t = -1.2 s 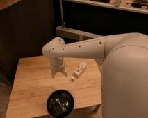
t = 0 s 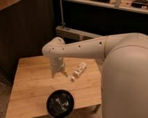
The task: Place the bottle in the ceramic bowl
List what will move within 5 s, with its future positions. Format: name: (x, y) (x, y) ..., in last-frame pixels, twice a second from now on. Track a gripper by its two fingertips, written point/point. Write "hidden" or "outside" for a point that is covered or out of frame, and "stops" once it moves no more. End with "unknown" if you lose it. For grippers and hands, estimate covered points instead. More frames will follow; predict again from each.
small white bottle: (79, 71) (79, 71) (79, 71) (79, 71) (79, 71) (79, 71) (76, 71) (73, 70) (67, 70) (60, 74) (56, 86)
robot's right gripper: (52, 76)/(66, 75) (52, 76)/(66, 75) (55, 74)/(69, 74) (67, 65)/(80, 67) (75, 64)/(87, 67) (73, 65)/(84, 69) (71, 66)/(81, 70) (69, 68)/(75, 70) (66, 69)/(67, 69) (59, 73)/(60, 73) (55, 87)/(57, 86)

